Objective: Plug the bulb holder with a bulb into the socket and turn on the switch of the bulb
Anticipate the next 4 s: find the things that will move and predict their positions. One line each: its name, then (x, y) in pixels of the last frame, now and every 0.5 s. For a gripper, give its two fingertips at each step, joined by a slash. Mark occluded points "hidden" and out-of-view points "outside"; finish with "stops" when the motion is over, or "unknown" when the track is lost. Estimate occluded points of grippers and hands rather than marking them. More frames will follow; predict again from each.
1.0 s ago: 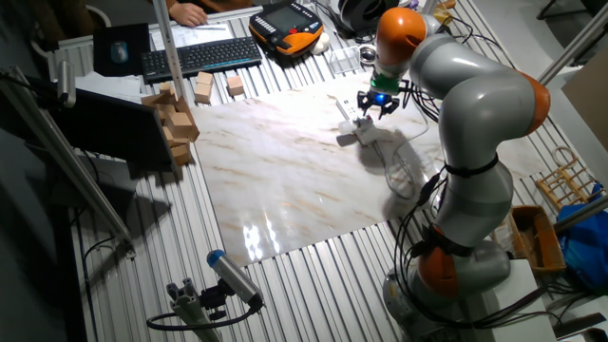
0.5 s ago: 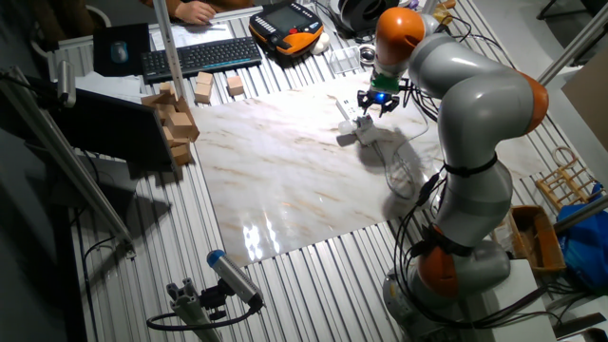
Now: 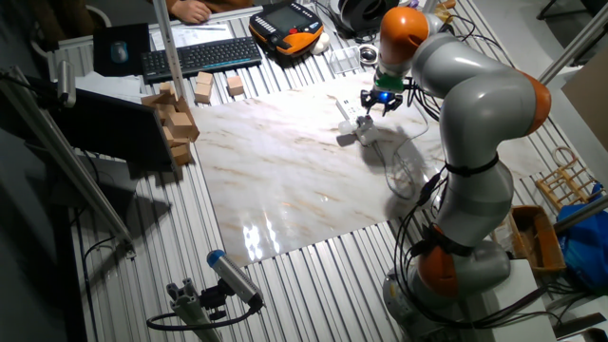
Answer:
gripper: (367, 113)/(380, 115) (368, 115)/(380, 116) (369, 118)/(377, 119) (368, 119)/(376, 120) (368, 120)/(376, 121) (368, 120)/(376, 121) (367, 118)/(375, 119) (369, 116)/(370, 116) (367, 120)/(367, 120)

